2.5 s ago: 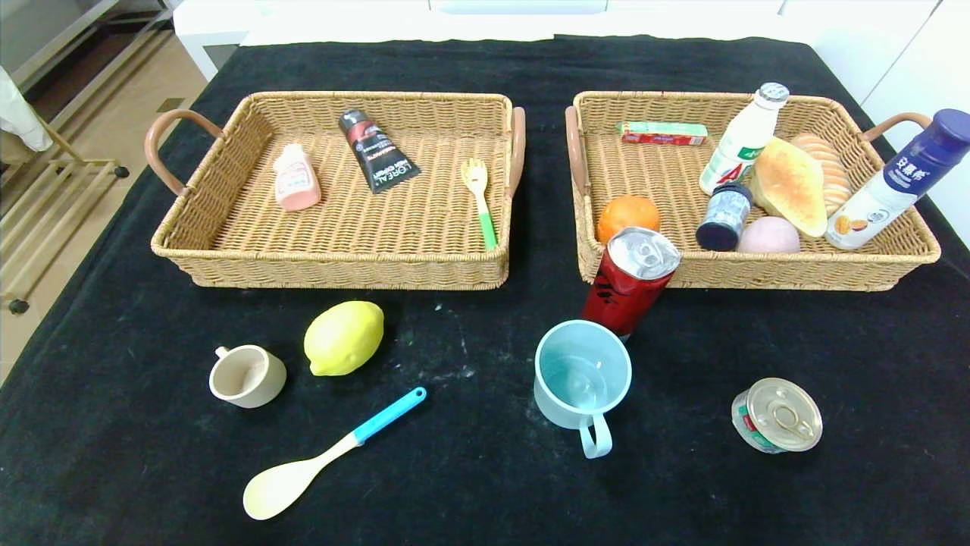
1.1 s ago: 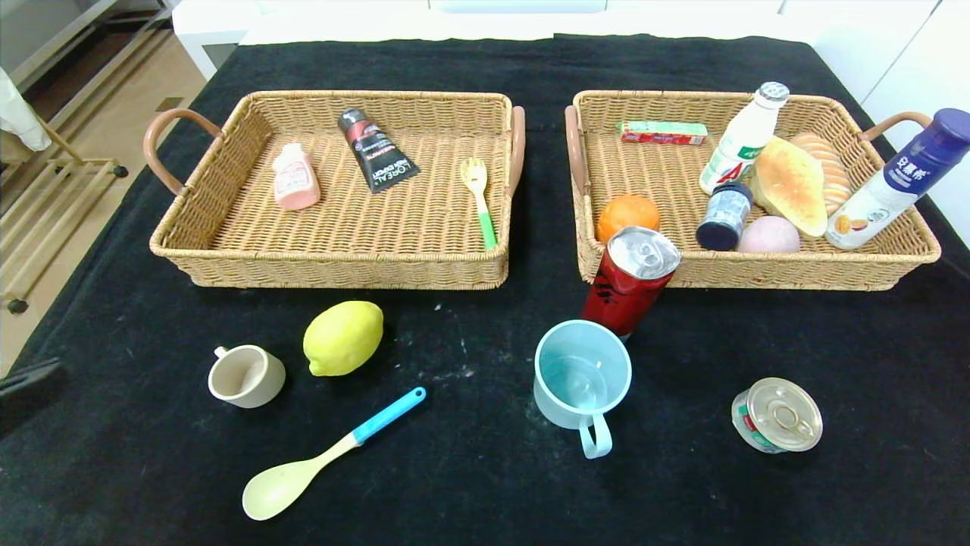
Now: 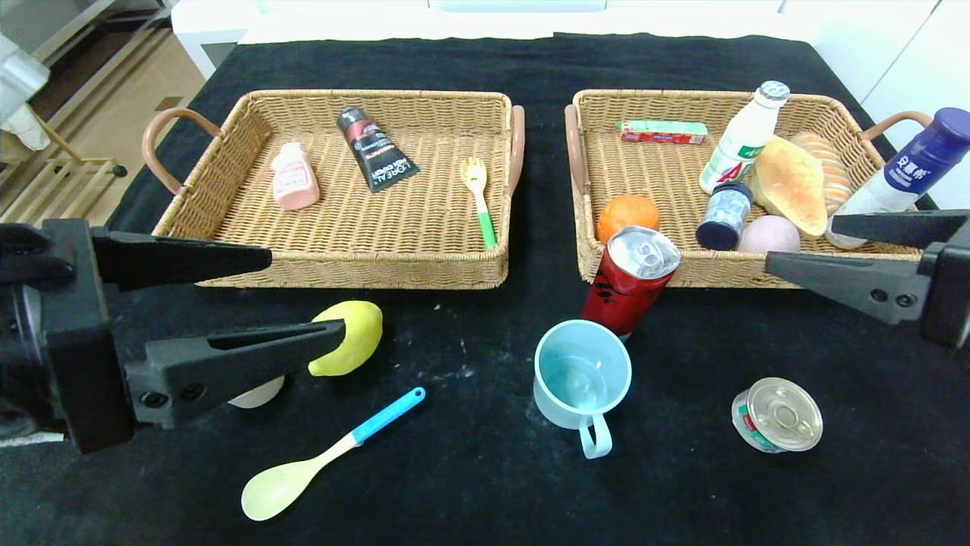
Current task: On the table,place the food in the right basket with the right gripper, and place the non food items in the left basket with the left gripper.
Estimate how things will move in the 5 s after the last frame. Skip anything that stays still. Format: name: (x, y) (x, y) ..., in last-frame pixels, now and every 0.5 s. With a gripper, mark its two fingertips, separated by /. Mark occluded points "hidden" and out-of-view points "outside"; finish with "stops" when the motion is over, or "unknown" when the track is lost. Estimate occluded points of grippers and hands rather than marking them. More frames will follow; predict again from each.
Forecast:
red drink can: (629, 282) (629, 282) (629, 282) (629, 282) (629, 282) (629, 282) (629, 282) (628, 280) (631, 279) (634, 277) (649, 263)
left gripper: (346, 326)/(273, 258) (341, 333)/(268, 260) (328, 332)/(257, 256) stops
right gripper: (765, 261)/(832, 223) (731, 282)/(799, 240) (693, 302)/(764, 255) (640, 313)/(713, 262) (613, 303)/(687, 252) (589, 288)/(664, 240) (576, 278)/(651, 233) (571, 275)/(645, 232) (578, 273)/(644, 233) (586, 269)/(643, 232) (597, 252)/(656, 217)

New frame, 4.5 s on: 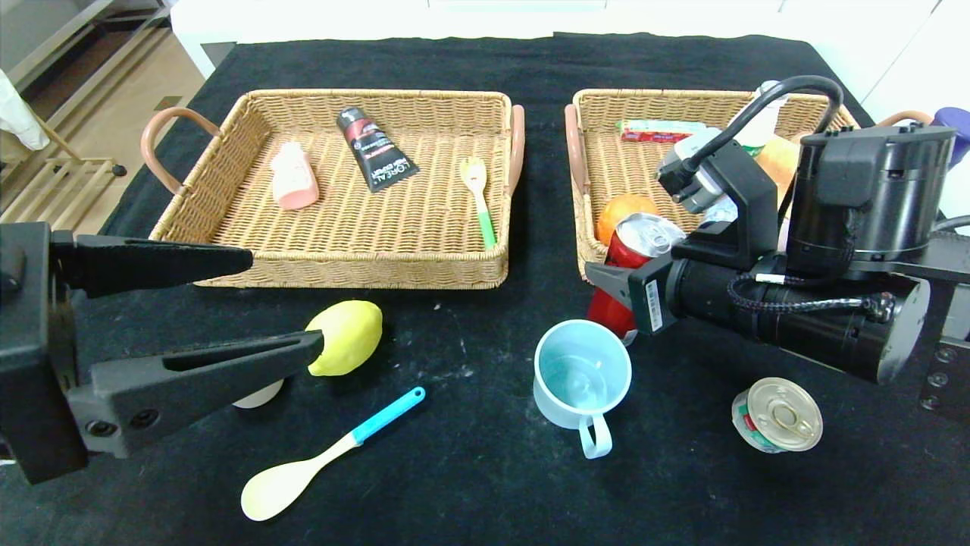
red drink can: (634, 278) (648, 264) (662, 250) (698, 176) (701, 98) (685, 66) (673, 75) (662, 94) (650, 112) (643, 126) (638, 135)
right gripper: (585, 270)/(643, 234) (596, 253)/(656, 218) (608, 237)/(668, 202) (636, 158)/(695, 130) (657, 71)/(711, 50) (651, 32)/(698, 16) (639, 46)/(685, 30) (627, 71)/(675, 54) (615, 96)/(664, 79) (609, 93)/(667, 73) (605, 89)/(671, 68)

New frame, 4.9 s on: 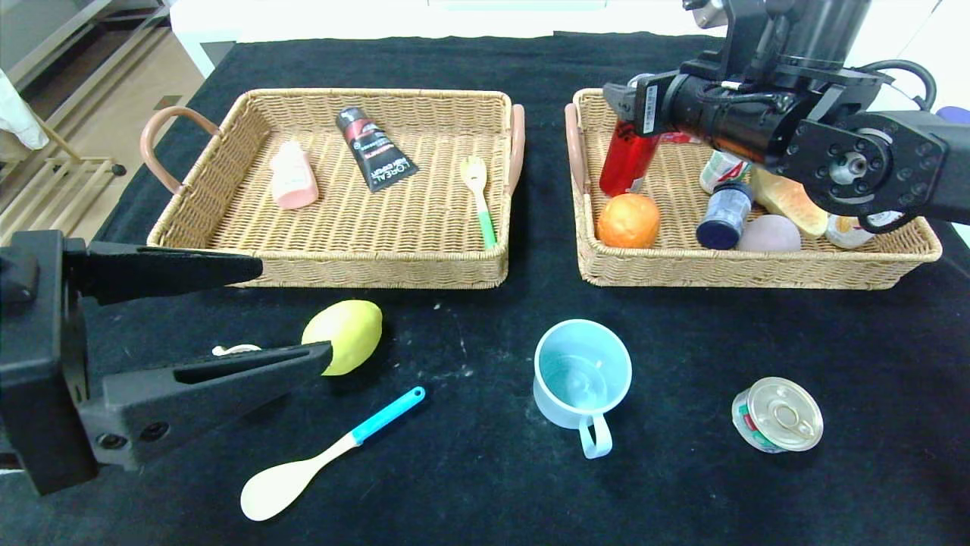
right gripper: (603, 91)/(668, 70) (612, 86)/(678, 65) (646, 100)/(711, 77) (688, 137)/(754, 110) (736, 220)/(804, 188) (757, 301)/(829, 268) (754, 364)/(825, 337) (744, 398)/(813, 372) (734, 417)/(801, 382) (727, 426)/(794, 384) (721, 430)/(788, 385)

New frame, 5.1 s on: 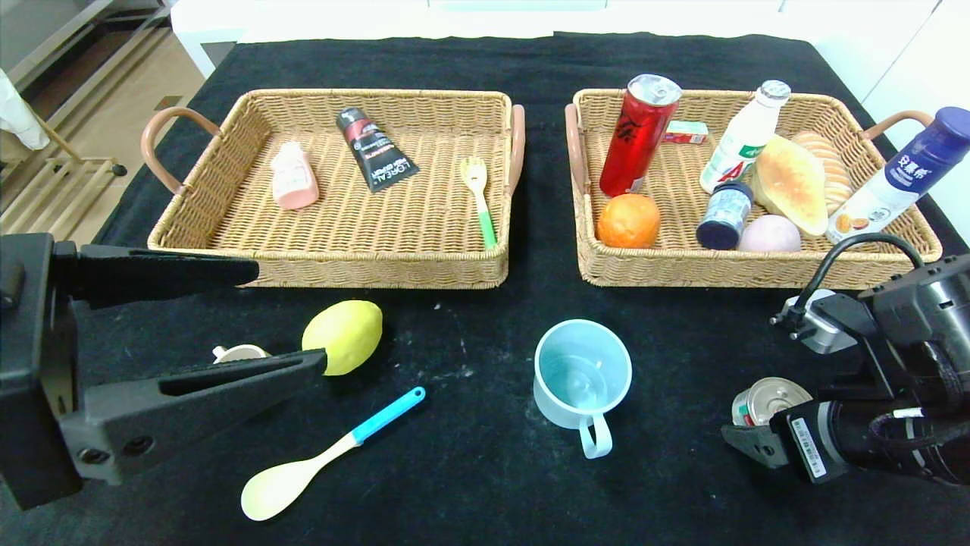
small food tin: (776, 416) (775, 414) (776, 413) (778, 409) (782, 350) (785, 291) (776, 220) (755, 175) (736, 162) (721, 159) (705, 157)
left gripper: (327, 355)/(259, 270) (326, 355)/(259, 270) (326, 355)/(259, 270) (326, 355)/(258, 270) (325, 355)/(257, 269) (325, 355)/(256, 269) (324, 355)/(256, 268) (324, 355)/(256, 268) (272, 352)/(217, 257) (173, 348)/(142, 236) (74, 343)/(68, 215)
right gripper: (720, 431)/(787, 385) (727, 427)/(783, 388) (730, 426)/(783, 388) (732, 421)/(785, 383) (735, 361)/(790, 328) (737, 301)/(794, 273) (727, 231)/(782, 207) (706, 184)/(760, 162) (690, 168)/(741, 147) (678, 164)/(726, 143) (667, 160)/(711, 140)

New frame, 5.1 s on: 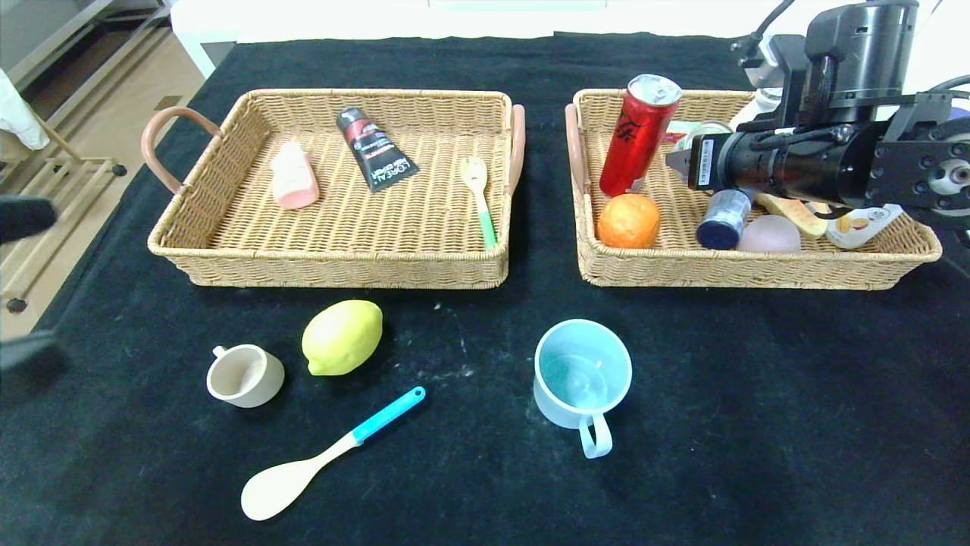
small food tin: (703, 156) (688, 198) stops
left gripper: (61, 343)/(58, 212) (313, 353)/(246, 264) (321, 355)/(253, 268) (316, 354)/(249, 266) (315, 354)/(249, 266) (316, 356)/(249, 268) (320, 360)/(253, 271) (332, 367)/(264, 279) (342, 374)/(274, 288) (349, 377)/(280, 293) (351, 356)/(278, 279)
right gripper: (665, 159)/(709, 140) (661, 159)/(716, 135) (656, 161)/(720, 133) (659, 154)/(724, 128) (676, 154)/(744, 124) (707, 177)/(779, 143) (739, 224)/(813, 190) (768, 268)/(839, 230) (789, 298)/(858, 259) (799, 315)/(869, 275) (800, 318)/(870, 279)

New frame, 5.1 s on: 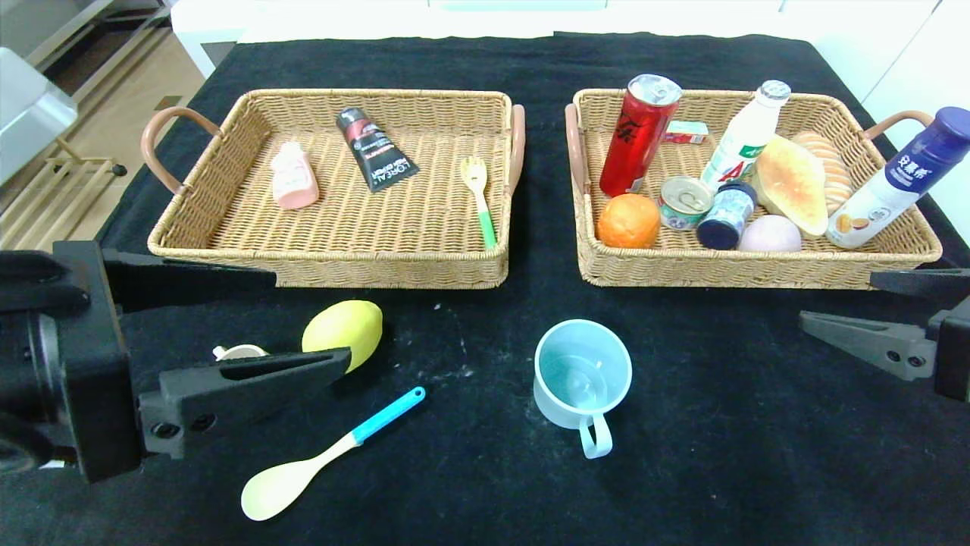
light blue mug: (582, 381) (582, 381) (582, 381) (582, 381) (582, 381) (582, 381) (582, 381) (582, 381) (582, 381) (573, 376) (564, 372)
left gripper: (352, 353)/(277, 278) (382, 321)/(298, 277) (454, 310)/(376, 280) (529, 317)/(465, 287) (562, 336)/(509, 309) (582, 350)/(527, 328) (590, 365)/(530, 347) (584, 379)/(527, 364) (567, 378)/(540, 369) (559, 373)/(533, 364) (552, 368)/(525, 359)

